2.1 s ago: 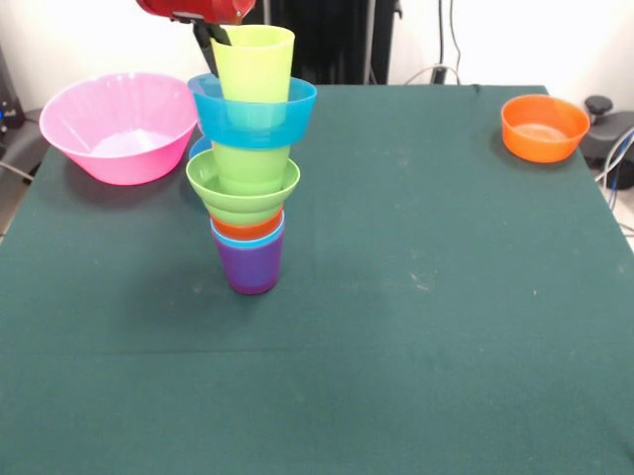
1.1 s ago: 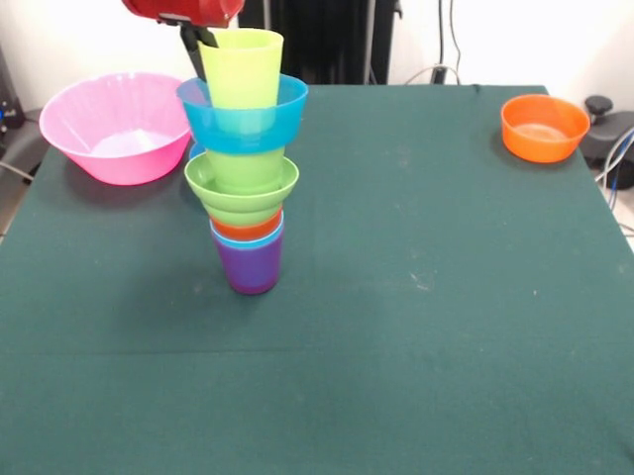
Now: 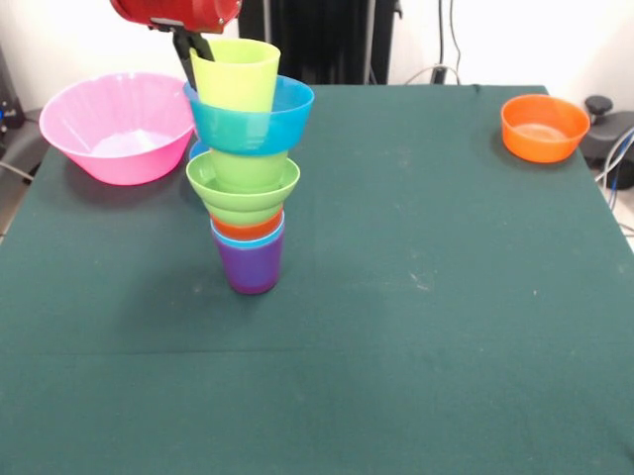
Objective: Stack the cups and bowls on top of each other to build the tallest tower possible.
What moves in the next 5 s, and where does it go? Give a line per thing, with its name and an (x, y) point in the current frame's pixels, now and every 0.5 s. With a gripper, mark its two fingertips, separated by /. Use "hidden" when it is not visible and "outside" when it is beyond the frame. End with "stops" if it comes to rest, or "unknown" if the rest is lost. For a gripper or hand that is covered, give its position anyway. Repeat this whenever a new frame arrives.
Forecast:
gripper: (209, 90)/(209, 90) (209, 90)/(209, 90) (224, 93)/(193, 87) (227, 93)/(191, 87) (227, 93)/(192, 87) (228, 91)/(192, 85) (233, 87)/(196, 81) (234, 84)/(196, 78) (221, 75)/(183, 68) (214, 63)/(176, 56) (220, 50)/(182, 43)

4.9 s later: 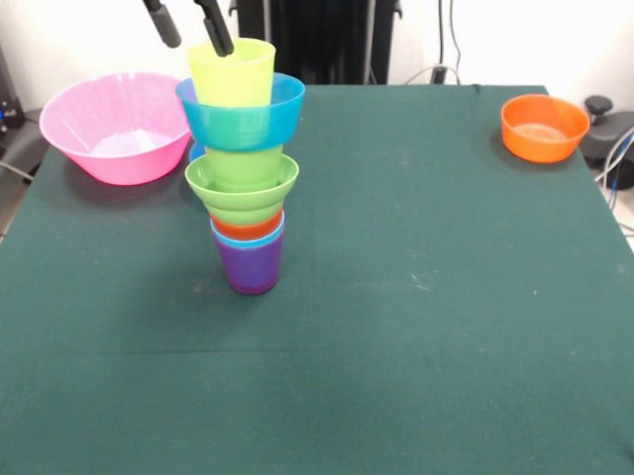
gripper: (218, 52)/(180, 45) (230, 39)/(192, 33) (251, 15)/(211, 9) outside outside outside (410, 25)/(357, 23) (444, 52)/(393, 49) (458, 79)/(411, 74) (483, 90)/(439, 83) (517, 84)/(476, 77)

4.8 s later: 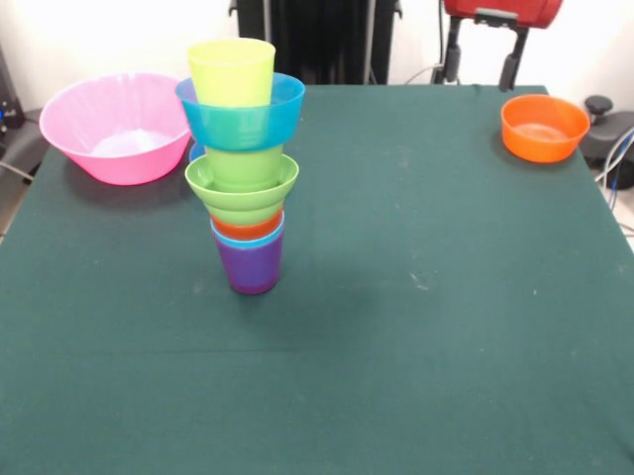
gripper: (502, 87)/(460, 80) (534, 88)/(494, 80) (527, 115)/(490, 108) (494, 129)/(461, 121) (477, 120)/(446, 111) (498, 93)/(466, 85) (529, 72)/(497, 65) (535, 80)/(503, 75) (516, 91)/(485, 87) (497, 93)/(470, 88) (488, 102)/(461, 96)

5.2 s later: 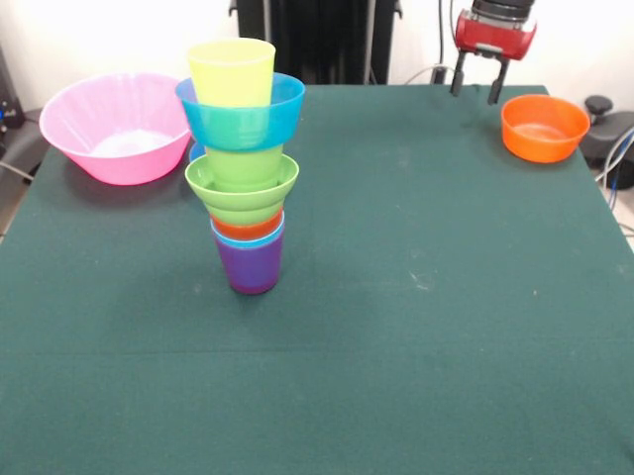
orange bowl: (544, 128) (544, 128) (544, 128) (544, 128) (544, 128) (544, 128) (544, 128) (544, 128) (543, 127) (532, 120) (531, 127)
gripper: (490, 101)/(462, 95) (497, 78)/(469, 71) (495, 72)/(467, 64) (488, 93)/(461, 84) (479, 103)/(454, 93) (484, 103)/(459, 93) (498, 95)/(471, 86) (509, 85)/(481, 74) (529, 101)/(501, 91) (530, 132)/(502, 121) (507, 147)/(481, 135)

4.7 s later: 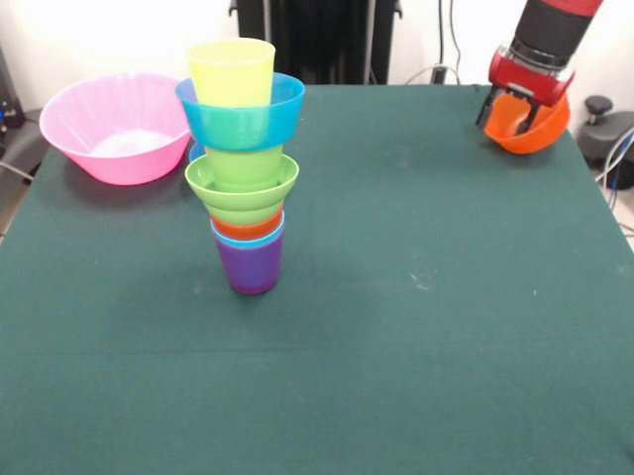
orange bowl: (527, 118) (534, 133) (536, 137) (545, 148) (543, 154) (513, 147) (485, 120) (494, 99) (511, 77) (522, 39) (528, 2)
gripper: (514, 141)/(487, 129) (505, 150)/(479, 138) (507, 150)/(481, 139) (503, 141)/(503, 141) (506, 140)/(506, 140) (476, 134)/(476, 134) (444, 101)/(444, 101) (453, 78)/(453, 78) (462, 56)/(462, 56) (461, 12)/(461, 12) outside

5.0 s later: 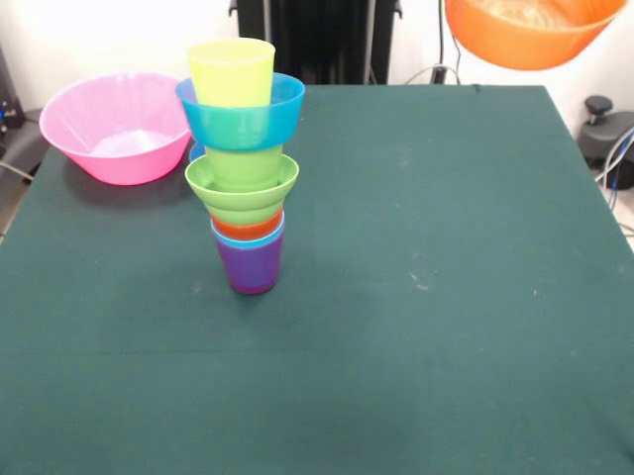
orange bowl: (533, 2) (480, 0) (365, 0) (271, 0) (244, 0) (256, 0) (285, 0) (293, 1) (272, 7) (252, 6) (249, 0)

